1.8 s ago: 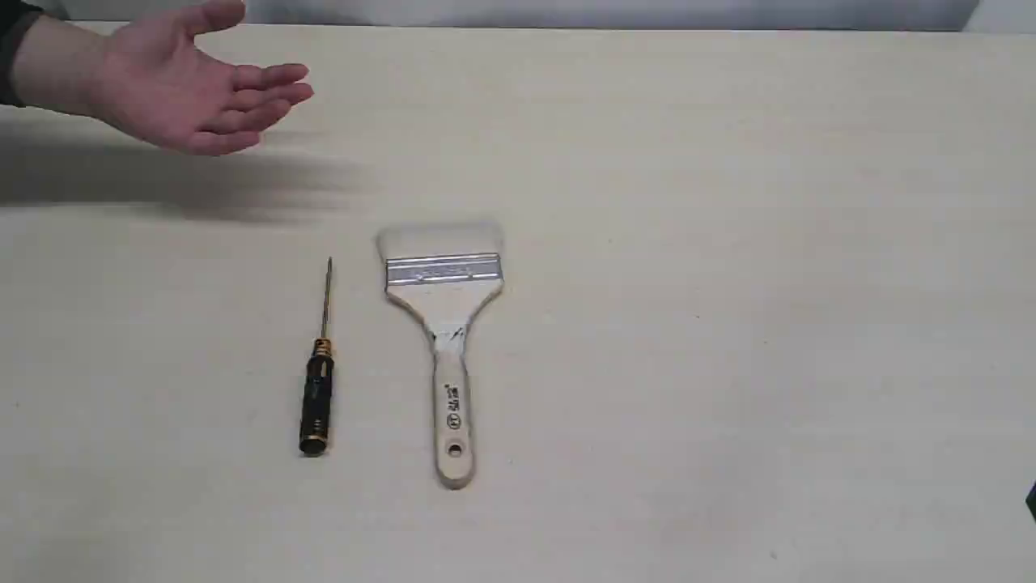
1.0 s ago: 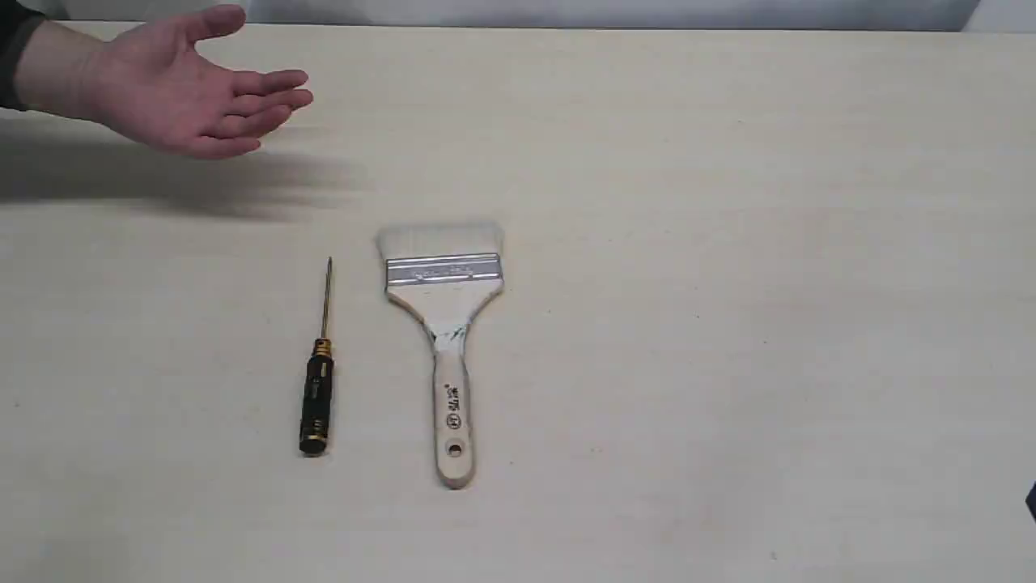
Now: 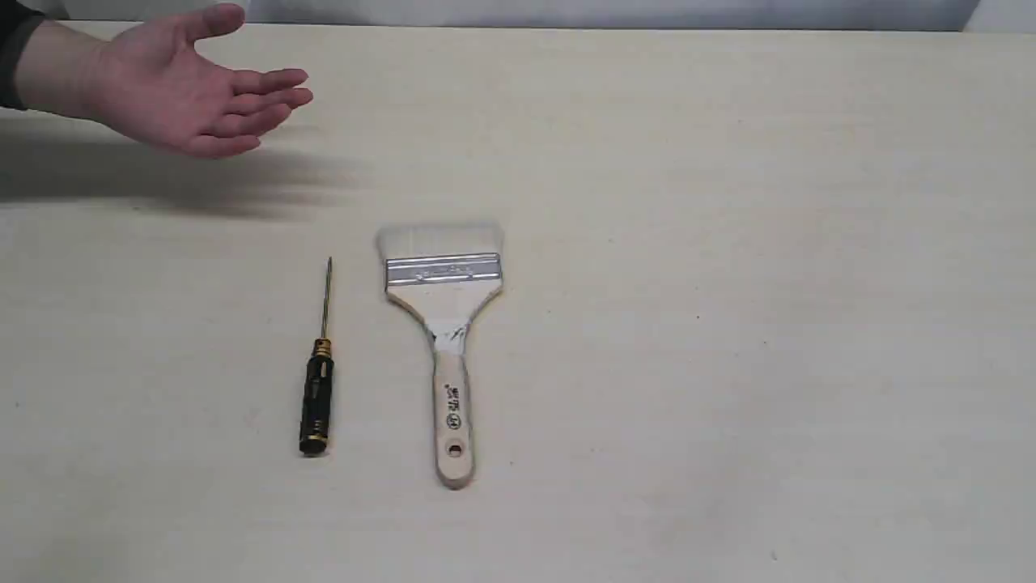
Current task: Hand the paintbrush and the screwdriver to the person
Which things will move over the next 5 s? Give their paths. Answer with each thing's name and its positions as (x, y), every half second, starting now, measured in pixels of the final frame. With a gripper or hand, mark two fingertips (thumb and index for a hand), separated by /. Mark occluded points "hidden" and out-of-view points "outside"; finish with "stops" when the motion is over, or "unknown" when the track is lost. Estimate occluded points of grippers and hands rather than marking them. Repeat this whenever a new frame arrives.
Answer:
wide wooden paintbrush: (445, 332) (445, 332) (445, 332) (445, 332) (445, 332) (445, 332) (445, 332) (445, 332) (429, 328) (421, 286) (390, 133)
person's hand: (243, 15)/(308, 75) (243, 10)/(309, 66) (244, 5)/(310, 58) (245, 2)/(312, 54) (248, 3)/(314, 55) (250, 3)/(316, 55) (251, 3)/(316, 56) (252, 6)/(317, 61) (254, 12)/(318, 70) (260, 28)/(323, 89) (274, 47)/(339, 115)
robot's right gripper: outside outside outside outside outside outside (451, 248)/(533, 221) (431, 344)/(506, 322) (405, 362)/(470, 340) (424, 344)/(462, 327) (406, 148)/(455, 132)

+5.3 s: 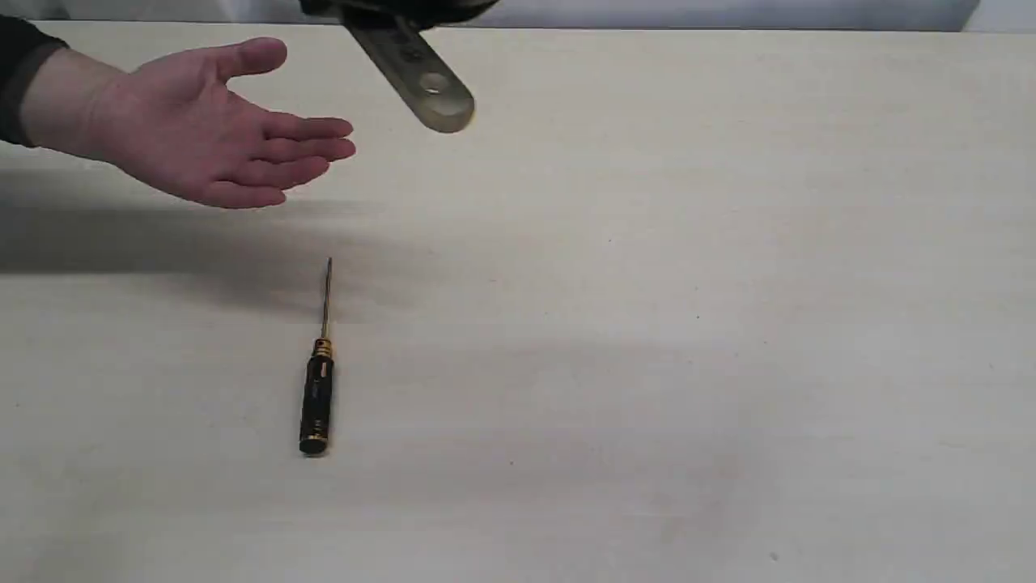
wide wooden paintbrush: (348, 3) (230, 120) (146, 202) (128, 220) hidden hidden hidden hidden hidden hidden hidden
black and gold screwdriver: (319, 372) (319, 372) (319, 372) (319, 372) (319, 372) (318, 372) (311, 371) (300, 356) (215, 182) (158, 110) (145, 143)
person's hand: (285, 52)/(351, 126) (283, 108)/(347, 190) (249, 148)/(299, 256) (201, 157)/(231, 296) outside (265, 6)/(330, 58) (291, 20)/(356, 99) (291, 29)/(355, 106) (277, 44)/(341, 130) (260, 75)/(326, 165) (219, 125)/(278, 209)
robot's right gripper: outside (163, 180)/(210, 158) (126, 209)/(198, 175) (194, 72)/(287, 46) (239, 219)/(315, 196) (293, 346)/(352, 321) (292, 423)/(346, 393) (321, 406)/(344, 388) (239, 225)/(271, 205) (122, 115)/(155, 97) (144, 176)/(204, 140)

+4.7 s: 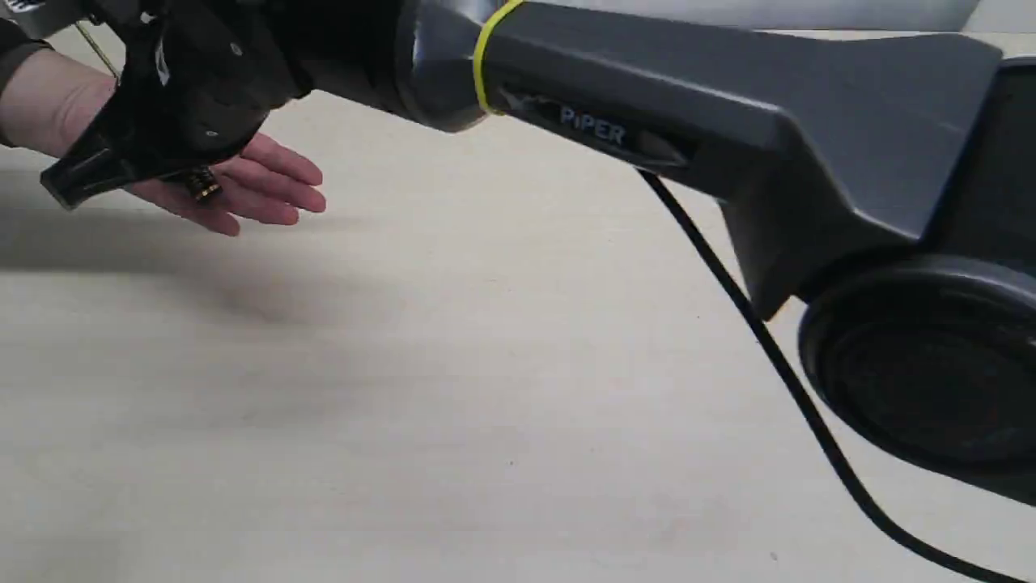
black and gold screwdriver: (154, 125) (140, 155) hidden hidden hidden hidden hidden hidden hidden hidden hidden
person's hand: (256, 89)/(322, 178) (195, 149)/(248, 230) outside outside outside outside outside outside outside outside outside
robot's right gripper: (149, 157)/(178, 140) (201, 186)/(257, 144) outside outside outside (961, 298)/(969, 294) (946, 317)/(953, 313) outside outside outside outside

